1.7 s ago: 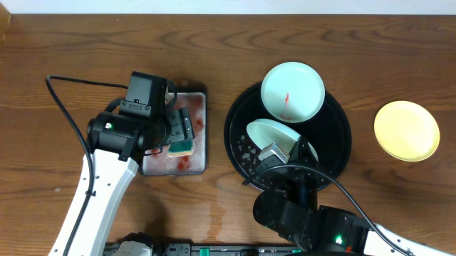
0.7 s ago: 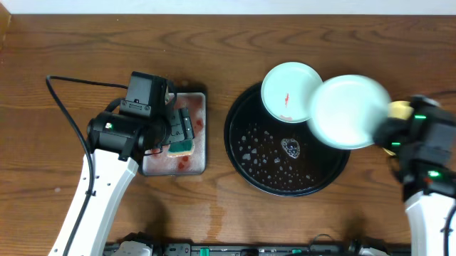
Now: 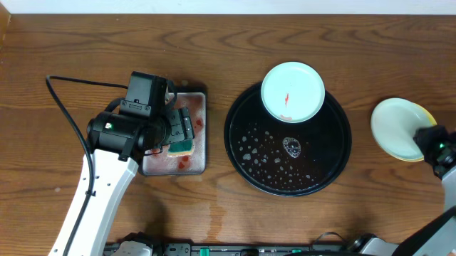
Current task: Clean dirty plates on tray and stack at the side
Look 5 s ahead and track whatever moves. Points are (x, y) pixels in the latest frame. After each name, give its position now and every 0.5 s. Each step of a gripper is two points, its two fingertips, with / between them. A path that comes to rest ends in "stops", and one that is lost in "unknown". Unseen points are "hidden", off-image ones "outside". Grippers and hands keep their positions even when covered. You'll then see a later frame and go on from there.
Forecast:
mint green plate: (293, 92) (293, 92) (292, 92) (284, 101) (278, 109) (280, 112) (289, 126) (294, 141) stops
robot's left gripper: (157, 131)/(189, 124) (157, 131)/(189, 124) (158, 131)/(189, 124) (158, 131)/(189, 124) (158, 131)/(189, 124) (158, 131)/(189, 124) (158, 131)/(189, 124) (158, 131)/(189, 124) (167, 141)/(191, 136) (179, 138)/(182, 137) (167, 140)/(187, 135)
robot's right gripper: (420, 130)/(427, 140) (326, 101)/(347, 102) (313, 97)/(326, 95) (318, 108)/(318, 108) (304, 100)/(320, 98) (303, 104)/(303, 104) (322, 121)/(322, 121) (316, 143)/(328, 149) (317, 129)/(330, 130) (316, 141)/(329, 143) (326, 139)/(343, 142)

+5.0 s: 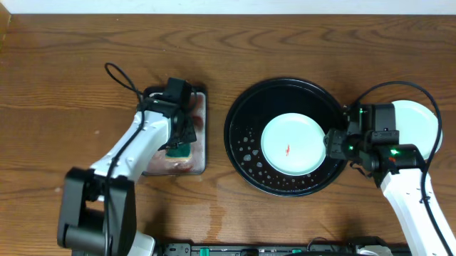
mint green plate: (294, 144) (294, 144) (293, 144) (290, 144) (282, 147) (278, 147) stops
green and yellow sponge: (179, 142) (178, 142) (187, 139) (233, 134) (275, 147) (274, 142) (279, 142) (284, 148) (270, 142) (236, 134) (193, 137)
robot's left gripper: (168, 140)/(187, 136) (176, 140)/(179, 139) (178, 129)/(180, 129) (235, 128)/(237, 128) (282, 142)/(283, 143) (257, 148)/(259, 149) (270, 139)/(272, 139) (290, 148)/(292, 148) (246, 142)/(247, 142) (235, 131)/(237, 131) (175, 128)/(179, 127)
robot's right gripper: (325, 139)/(341, 142) (318, 141)/(336, 142) (323, 136)/(337, 137) (321, 139)/(321, 139) (308, 145)/(308, 145) stops

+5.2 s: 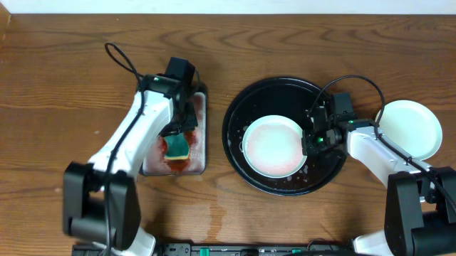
mint green plate: (274, 146) (277, 138) (282, 134) (281, 135) (282, 135) (284, 135) (285, 135) (286, 134) (287, 133) (287, 131) (287, 129)
robot's left gripper: (172, 129)/(185, 126) (151, 134)/(182, 127) stops
robot's right gripper: (305, 146)/(305, 146) (310, 132)/(310, 132) (314, 123)/(314, 123) (304, 127)/(304, 127) (302, 130)/(302, 130) (303, 130)/(303, 130) (304, 130)/(304, 130) (304, 130)/(304, 130) (306, 130)/(306, 130) (304, 127)/(304, 127) (302, 128)/(302, 128)

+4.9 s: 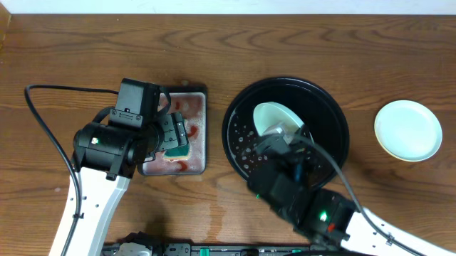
mint green plate: (284, 131) (301, 121) (401, 112) (405, 122) (407, 126) (408, 128) stops
robot's left gripper: (149, 135)/(181, 128) (148, 135)/(181, 128) (149, 135)/(181, 128) (149, 135)/(181, 128) (148, 135)/(181, 128) (148, 135)/(181, 128) (148, 135)/(181, 128) (148, 135)/(181, 128) (148, 135)/(181, 128) (148, 135)/(181, 128) (123, 119)/(156, 112)
robot's right gripper: (304, 128)/(304, 128) (342, 119)/(342, 119) (428, 136)/(428, 136) (416, 113)/(423, 124) (316, 127)/(331, 124) (283, 156)/(310, 137) (311, 156)/(348, 142) (315, 157)/(351, 149) (314, 153)/(350, 143) stops

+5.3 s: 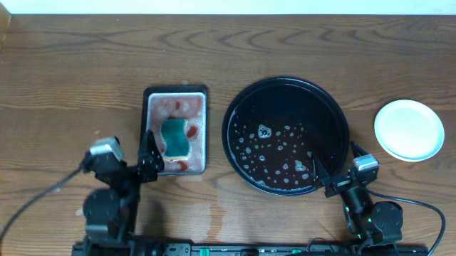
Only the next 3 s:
robot's left gripper: (119, 137)/(150, 131) (125, 141)/(155, 138) (132, 147)/(161, 143) stops

